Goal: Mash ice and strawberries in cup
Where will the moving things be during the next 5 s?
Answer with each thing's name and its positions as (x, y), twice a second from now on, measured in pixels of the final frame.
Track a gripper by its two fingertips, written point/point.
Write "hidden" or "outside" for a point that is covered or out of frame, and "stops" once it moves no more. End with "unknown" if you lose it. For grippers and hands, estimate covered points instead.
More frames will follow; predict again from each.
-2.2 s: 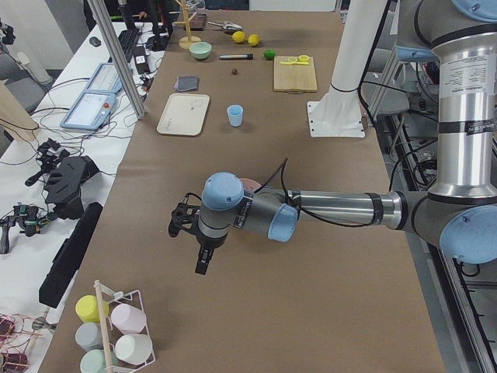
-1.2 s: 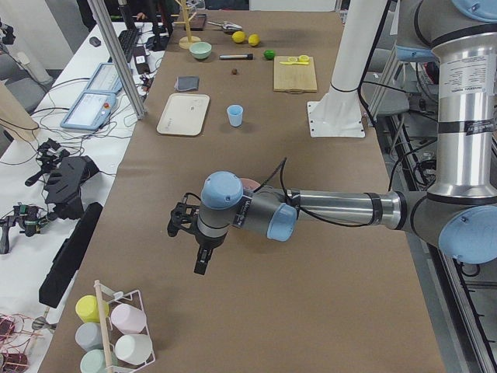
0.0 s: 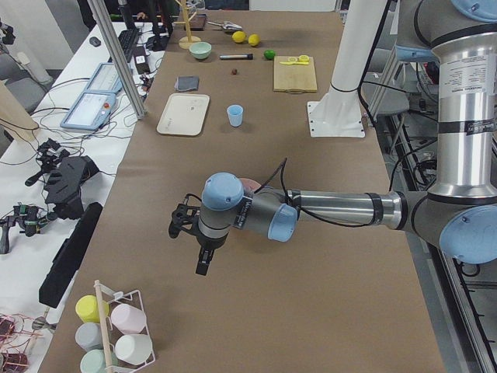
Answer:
robot's left gripper: (202, 270)/(210, 243) (202, 270)/(210, 243) (200, 267)/(209, 239) (200, 265)/(209, 238) (198, 260)/(207, 234) (202, 257)/(212, 230) (205, 258)/(215, 231) (204, 256)/(216, 230) (204, 229)/(219, 208) (214, 194)/(227, 175) (223, 184)/(237, 168)

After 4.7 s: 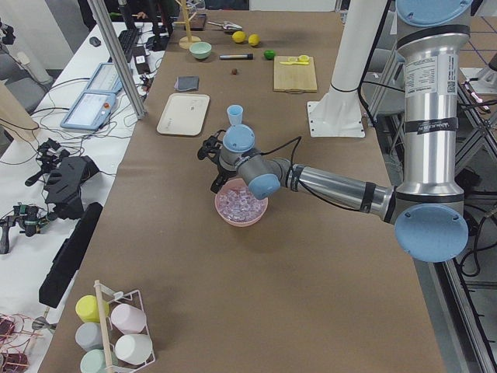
robot's left gripper: (217, 190)/(230, 172) (226, 182)/(240, 167) (228, 190)/(245, 178) (230, 194)/(246, 183) (230, 197)/(244, 187) (231, 198)/(244, 188) (232, 199)/(246, 189) (232, 201)/(246, 190) (233, 201)/(248, 191) stops

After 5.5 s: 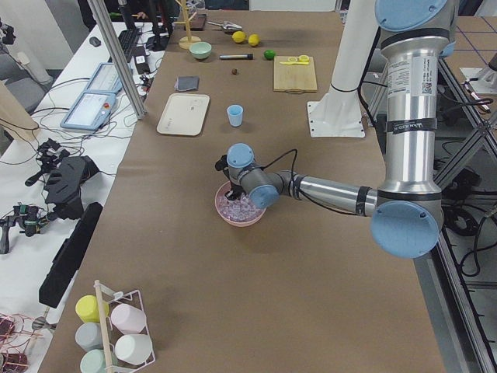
clear ice cube: (228, 199) (217, 172) (206, 144) (207, 123) (221, 106) (228, 102) (230, 106) (232, 109) hidden hidden hidden
robot's left gripper: (239, 198)/(244, 195) (234, 192)/(239, 189) (215, 157)/(220, 153) (214, 108)/(217, 104) (227, 97)/(230, 93) (229, 104)/(231, 101) (233, 107)/(236, 103) (233, 110)/(238, 101) (225, 117)/(235, 103) (218, 147)/(228, 130) (215, 176)/(225, 158)

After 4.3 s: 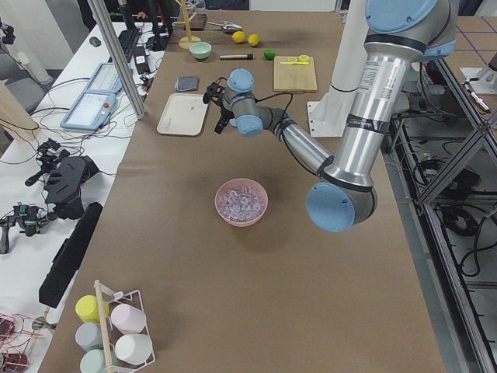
robot's left gripper: (219, 131)/(229, 116) (217, 162)/(227, 144) (213, 189)/(224, 172) (224, 195)/(234, 178) (230, 202)/(240, 185) (234, 204)/(244, 188) (235, 208)/(245, 192) (236, 209)/(246, 194) stops

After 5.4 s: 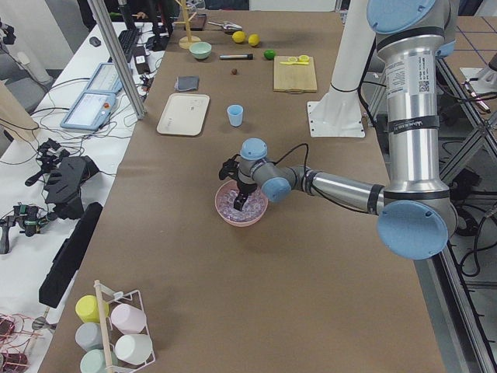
clear ice cube: (235, 207) (237, 206) (234, 203) (231, 200) (227, 197) (210, 163) (213, 129) (224, 101) (235, 101) hidden hidden
robot's left gripper: (239, 210)/(248, 195) (241, 209)/(248, 197) (243, 206)/(247, 200) (245, 205)/(248, 200) (233, 200)/(235, 195) (212, 170)/(214, 164) (214, 120)/(214, 115) (227, 104)/(227, 99) (236, 105)/(237, 100) (237, 109)/(238, 105) (237, 110)/(238, 104)

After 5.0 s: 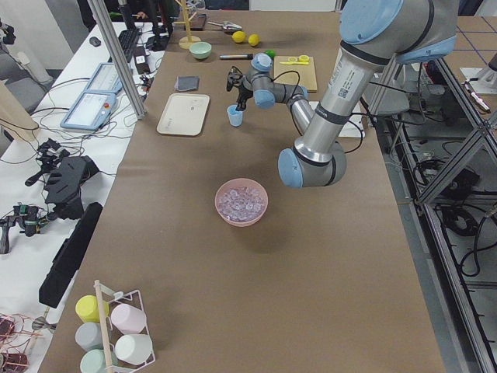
robot's left gripper: (237, 110)/(238, 104) (235, 111)/(237, 96) (227, 130)/(230, 114) (231, 171)/(234, 153) (239, 202)/(240, 183) (247, 207)/(247, 189) (252, 210)/(252, 197) (255, 211)/(255, 199) (255, 213)/(255, 203) stops

